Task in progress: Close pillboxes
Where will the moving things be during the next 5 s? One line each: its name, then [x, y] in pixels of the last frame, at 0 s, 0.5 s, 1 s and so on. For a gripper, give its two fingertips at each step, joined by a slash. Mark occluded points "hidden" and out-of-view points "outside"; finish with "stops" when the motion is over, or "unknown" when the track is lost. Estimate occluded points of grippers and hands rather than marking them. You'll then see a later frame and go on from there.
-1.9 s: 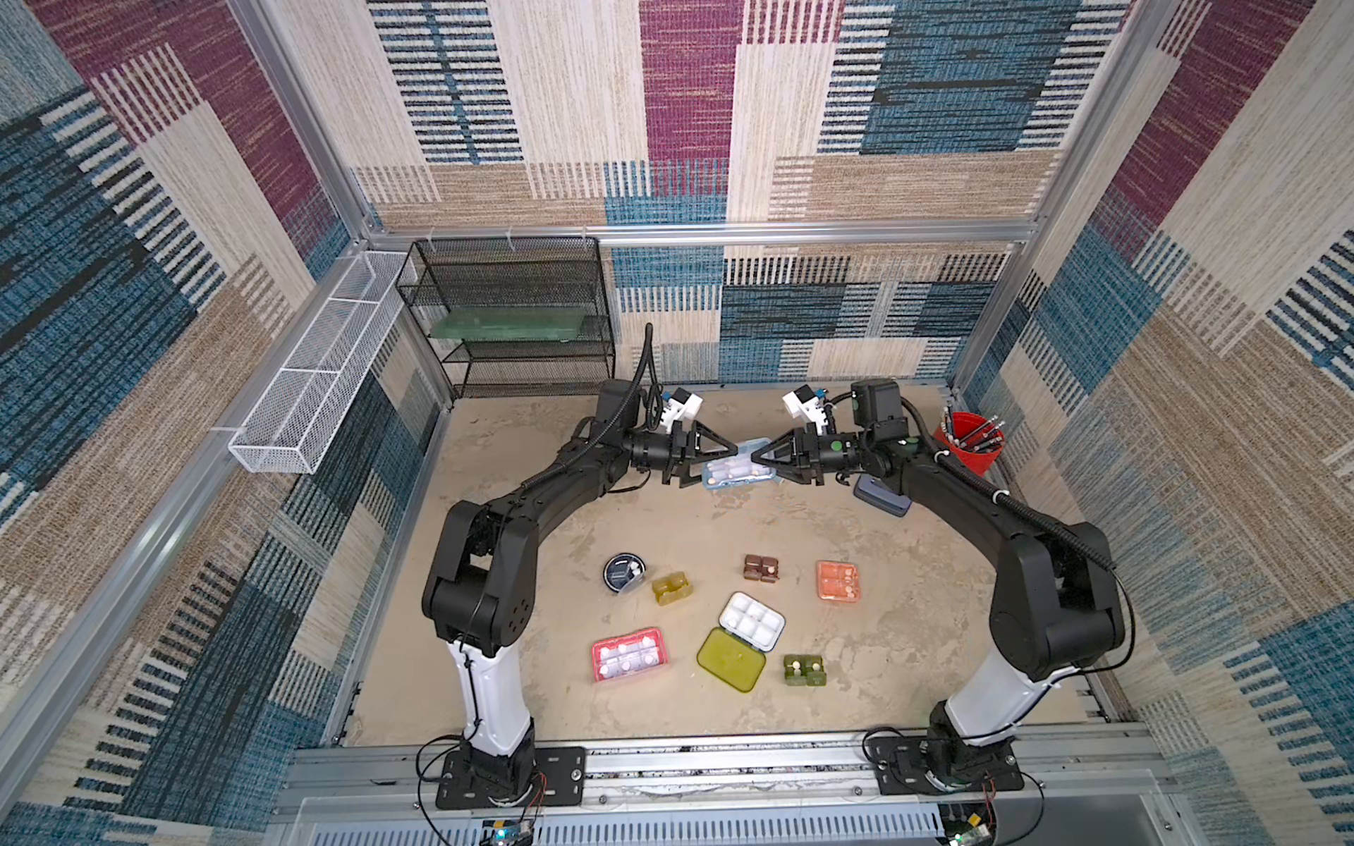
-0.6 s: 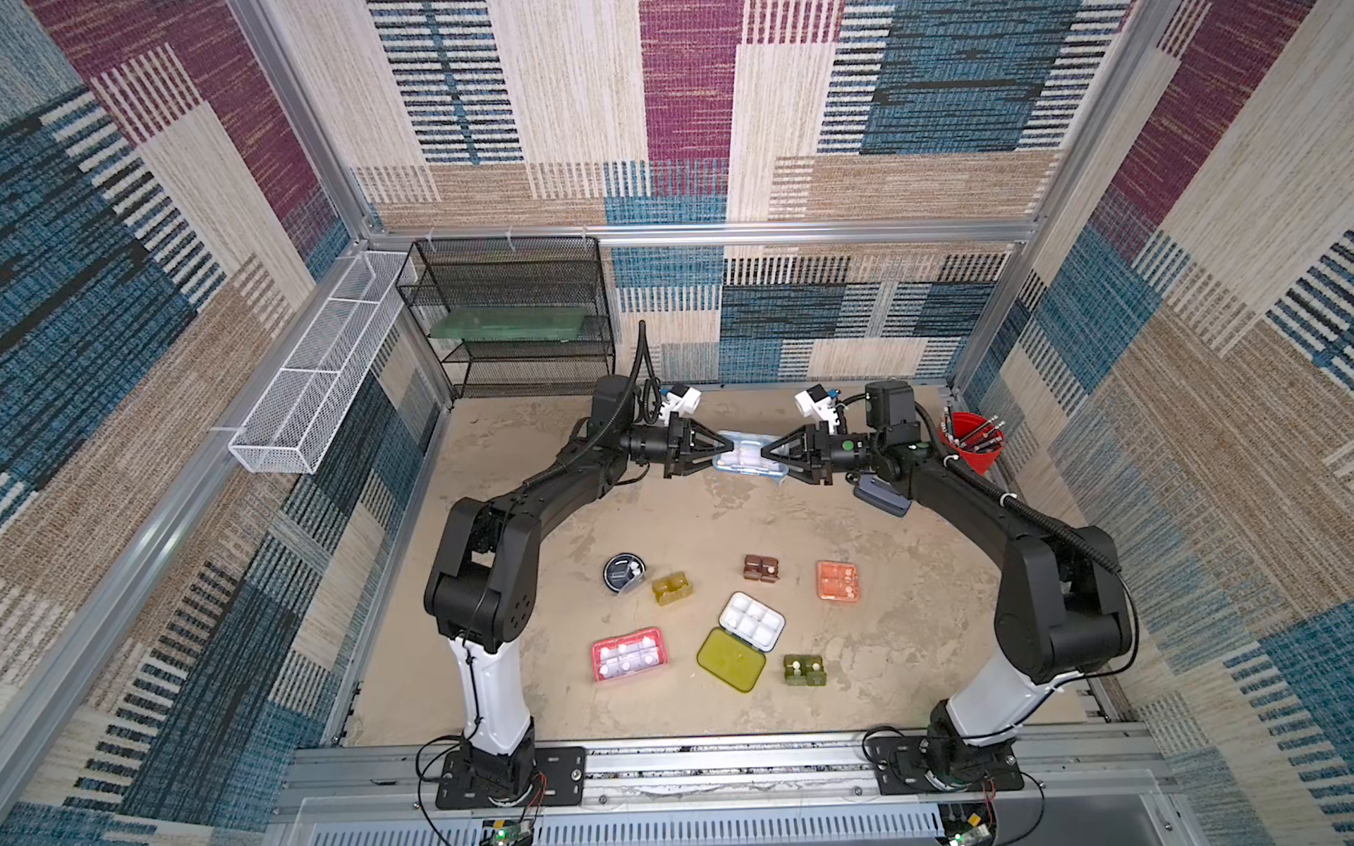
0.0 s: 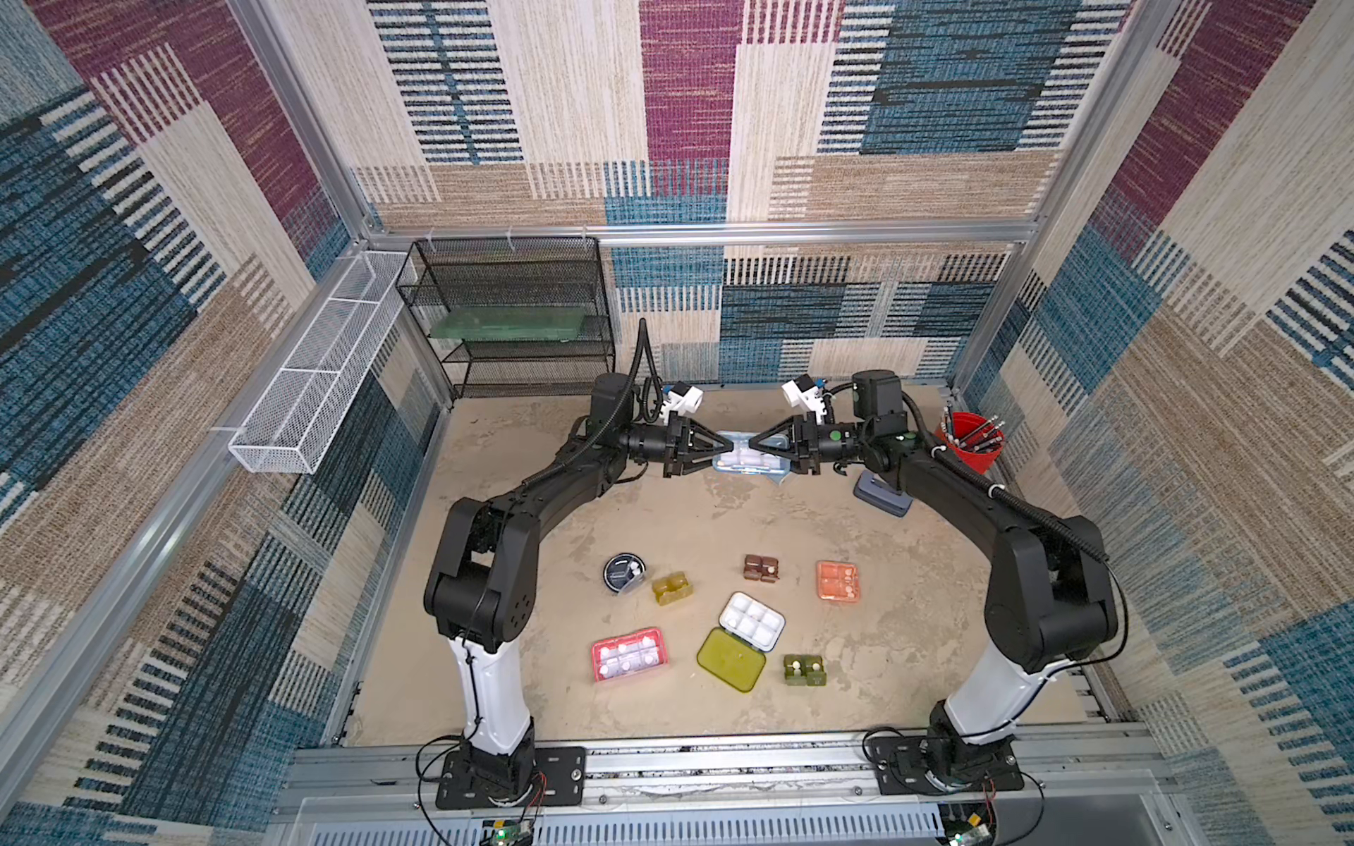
light blue clear pillbox: [751, 453] [751, 453] [751, 453] [755, 454] [752, 455] [743, 449] [737, 477] [734, 507] stops
robot's left gripper: [731, 455]/[733, 448] [731, 457]/[733, 448] [734, 461]/[738, 447] [742, 457]/[744, 450] [738, 455]/[739, 449] [728, 448]/[730, 440] [724, 480]/[728, 472] [725, 508]/[730, 501] [716, 519]/[730, 504] [698, 522]/[721, 504] [680, 513]/[704, 497]
robot's right gripper: [749, 444]/[752, 452] [749, 444]/[752, 452] [745, 441]/[748, 448] [751, 442]/[754, 452] [760, 447]/[762, 456] [771, 437]/[778, 456] [806, 429]/[828, 446] [826, 434]/[855, 444] [835, 431]/[866, 444] [837, 441]/[868, 456] [819, 460]/[849, 476]

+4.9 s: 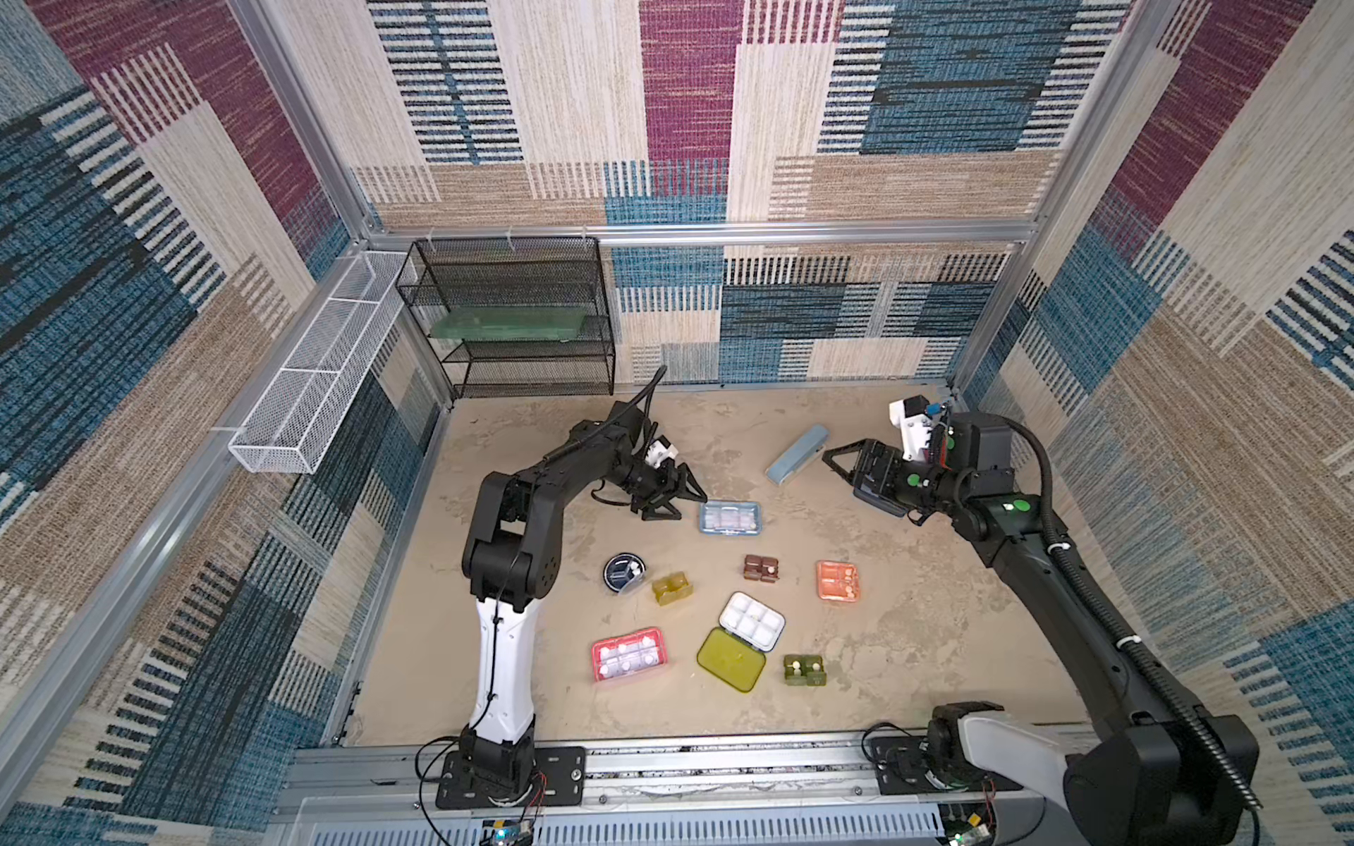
robot's left gripper: [682, 515]/[706, 499] [675, 504]/[698, 488] [669, 505]/[693, 491] [659, 528]/[686, 515] [671, 540]/[697, 532] [682, 546]/[709, 544] [708, 559]/[739, 563] [711, 552]/[744, 557] [710, 554]/[744, 559] [722, 552]/[754, 557] [729, 555]/[751, 558]
robot's right gripper: [825, 456]/[855, 472] [798, 466]/[829, 481] [786, 485]/[816, 498] [744, 526]/[777, 536] [746, 540]/[783, 547] [755, 565]/[791, 570] [771, 572]/[805, 575] [772, 582]/[804, 584] [772, 578]/[802, 579] [772, 565]/[800, 567] [771, 562]/[800, 564]

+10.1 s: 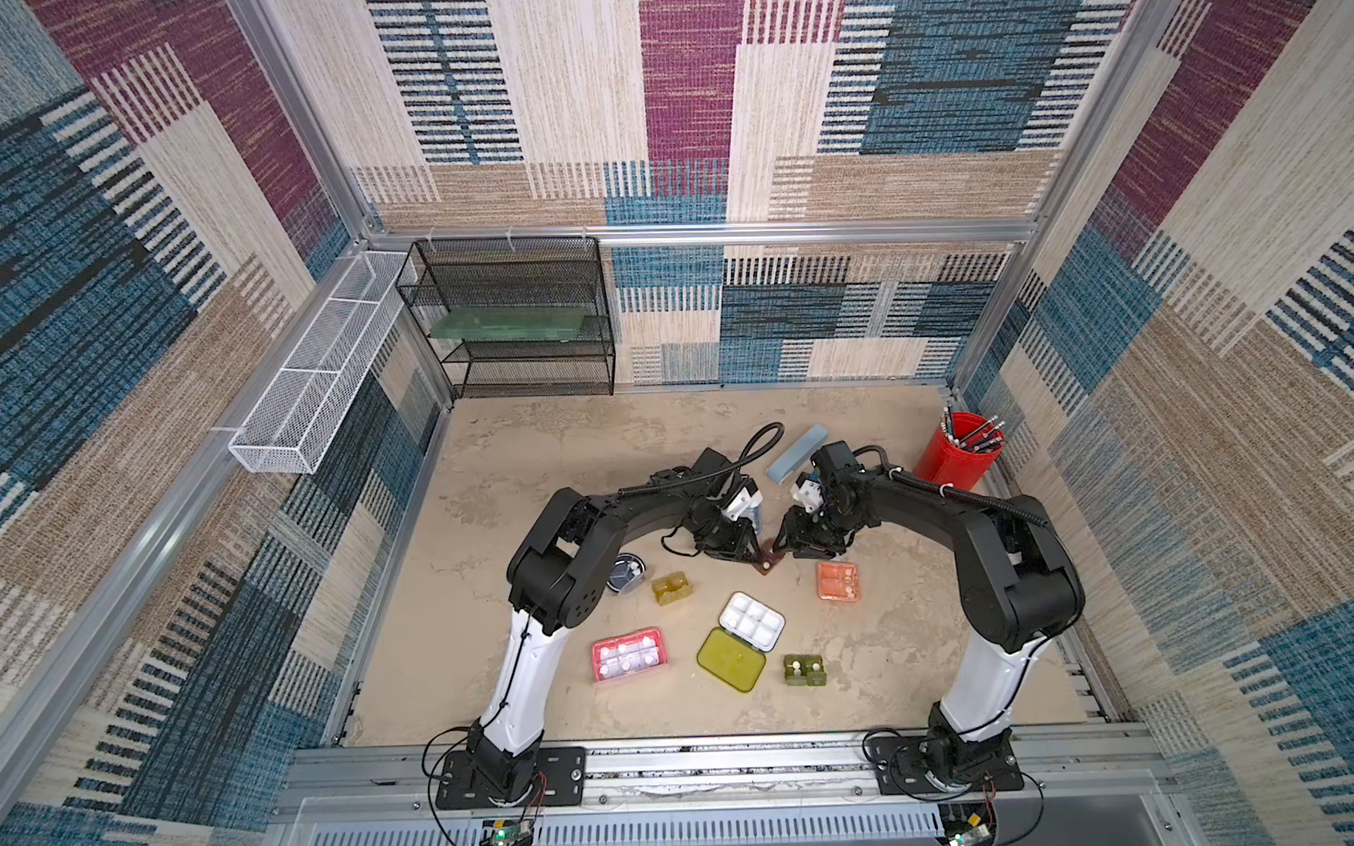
robot's right gripper: [775, 549]/[794, 554] [772, 549]/[791, 555] [778, 535]/[798, 541] [782, 536]/[804, 543] [792, 540]/[814, 548] [804, 559]/[827, 567] [804, 562]/[827, 570] [807, 562]/[831, 570] [806, 561]/[829, 570] stops

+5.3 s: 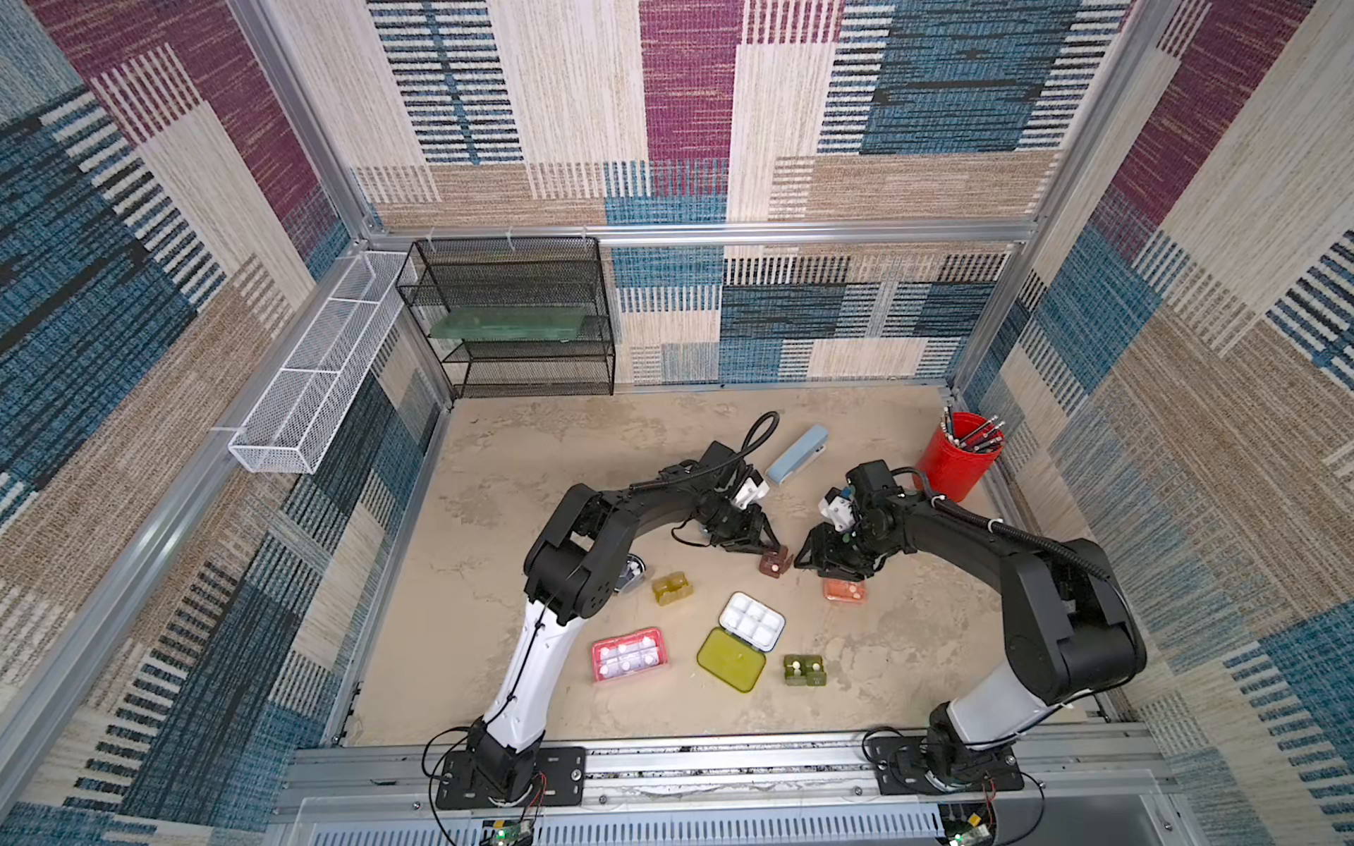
robot's right gripper: [796, 564]/[818, 573] [782, 560]/[805, 567] [775, 560]/[797, 567] [793, 567]/[817, 575] [765, 563]/[789, 570] [763, 556]/[787, 563] [779, 566]/[803, 573] [777, 570]/[800, 577] [771, 560]/[793, 566] stops

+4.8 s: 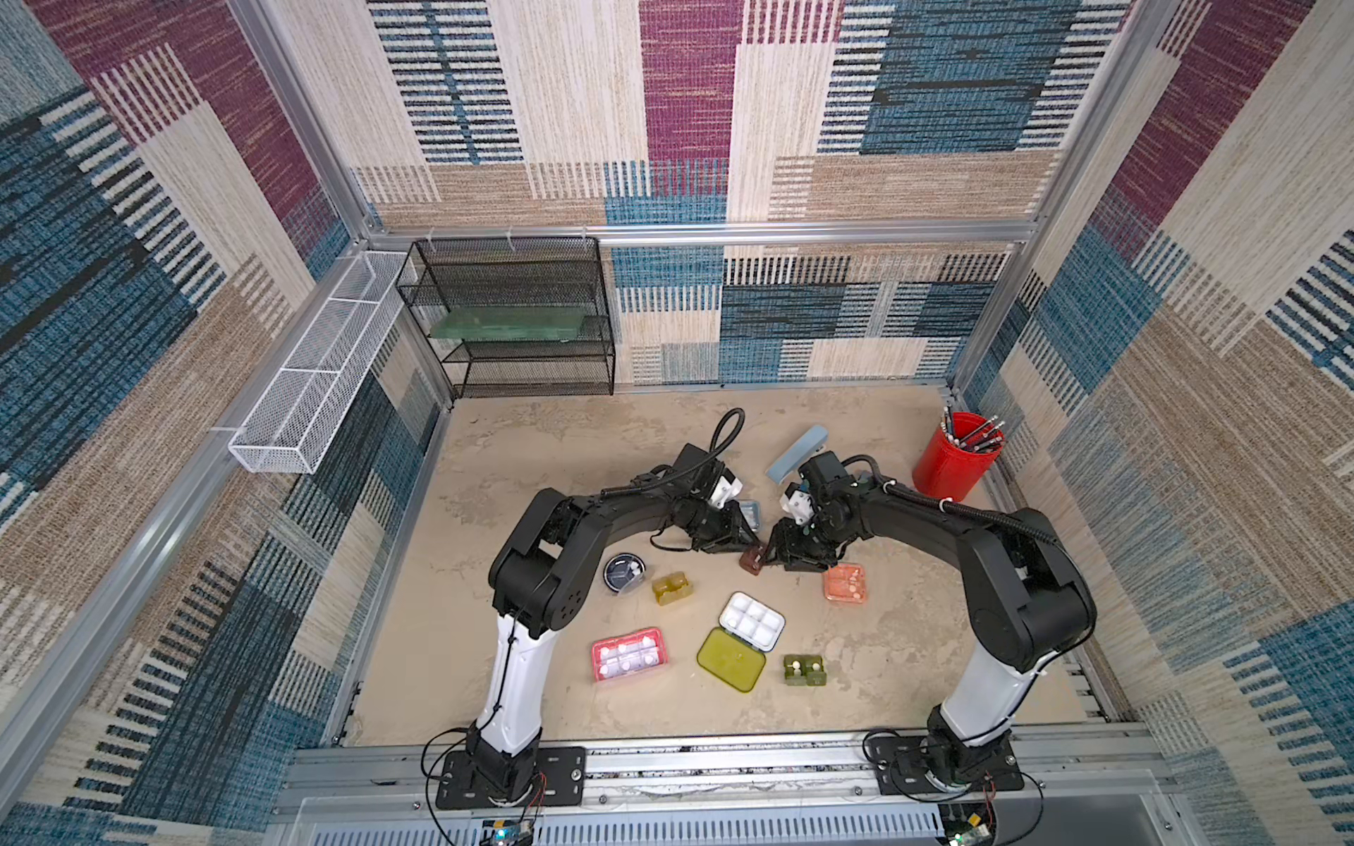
robot's left gripper: [752, 548]/[760, 545] [752, 548]/[761, 545] [744, 536]/[757, 531] [727, 545]/[742, 539] [728, 547]/[741, 542] [729, 547]/[741, 544] [732, 554]/[742, 551] [731, 558]/[743, 554] [735, 537]/[750, 533] [723, 522]/[748, 516] [702, 523]/[730, 520]
robot's right gripper: [763, 561]/[785, 567] [758, 560]/[782, 566] [755, 558]/[779, 565] [751, 554]/[776, 561] [753, 555]/[777, 563] [752, 555]/[777, 563] [754, 558]/[778, 565] [755, 556]/[780, 564] [770, 542]/[800, 552] [792, 522]/[829, 538] [817, 509]/[856, 528]

